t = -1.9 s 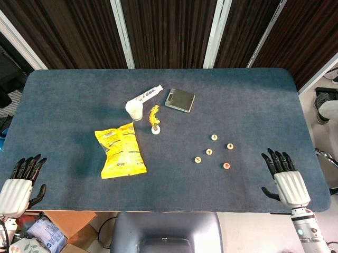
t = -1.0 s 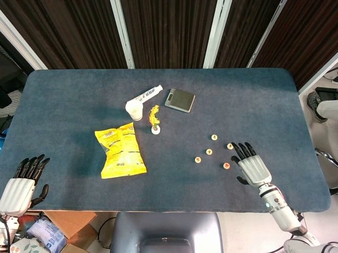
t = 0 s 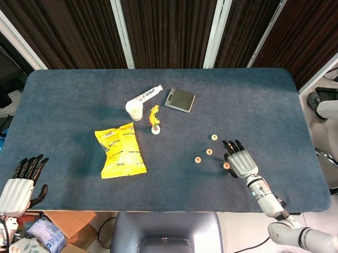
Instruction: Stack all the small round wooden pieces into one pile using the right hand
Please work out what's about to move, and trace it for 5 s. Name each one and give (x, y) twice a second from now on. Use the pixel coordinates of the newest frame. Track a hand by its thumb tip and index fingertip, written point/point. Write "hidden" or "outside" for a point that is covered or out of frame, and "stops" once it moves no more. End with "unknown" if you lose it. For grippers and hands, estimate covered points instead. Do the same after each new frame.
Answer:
round wooden piece with red character: (227, 166) (225, 165) (215, 161) (198, 158) stops
round wooden piece with dark character: (209, 152) (209, 152) (209, 152) hidden hidden hidden (209, 152) (209, 152) (208, 153) (204, 153) (198, 159)
right robot hand: (229, 169)/(226, 160) (226, 168)/(223, 160) (217, 164)/(214, 155) (200, 161)/(197, 152) (200, 162)/(196, 153) (202, 161)/(198, 150) (210, 156)/(206, 145) (210, 156)/(207, 146) (209, 156)/(206, 147) (206, 157)/(203, 148) (200, 162)/(196, 153)

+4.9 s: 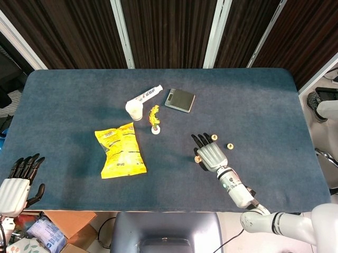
round wooden piece with dark character: (230, 146) (230, 146) (230, 146) (230, 146) (230, 146) (230, 146) hidden (230, 146) (229, 147) (222, 149) (206, 153)
right robot hand: (200, 162)/(196, 153) (201, 162)/(195, 152) (202, 162)/(196, 149) (205, 163)/(198, 149) (207, 165)/(200, 153) (221, 155)/(216, 142) (229, 151)/(225, 139) (230, 151)/(227, 141) (231, 150)/(228, 141) (223, 153)/(220, 144) (208, 157)/(205, 148)

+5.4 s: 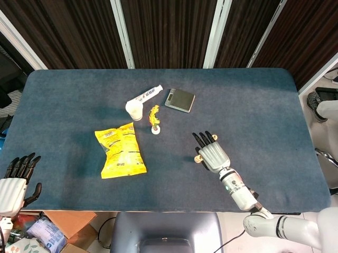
round wooden piece with dark character: (214, 137) (214, 137) (214, 137) hidden hidden (214, 137) (214, 137) (214, 139) (212, 139) (209, 140) (203, 144)
right robot hand: (202, 161)/(198, 152) (201, 161)/(197, 152) (200, 161)/(196, 151) (207, 154)/(202, 142) (213, 146)/(208, 134) (214, 142)/(211, 130) (216, 142)/(212, 132) (216, 142)/(212, 133) (213, 143)/(210, 134) (210, 144)/(207, 135) (205, 148)/(202, 139)

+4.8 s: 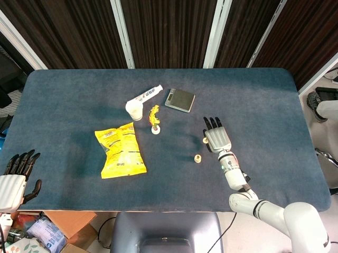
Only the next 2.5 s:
round wooden piece with dark character: (206, 140) (199, 149) (199, 155) (198, 157) stops
right robot hand: (207, 144)/(205, 135) (201, 153)/(198, 144) (201, 159)/(198, 150) (201, 161)/(196, 152) (203, 160)/(196, 147) (207, 159)/(199, 140)

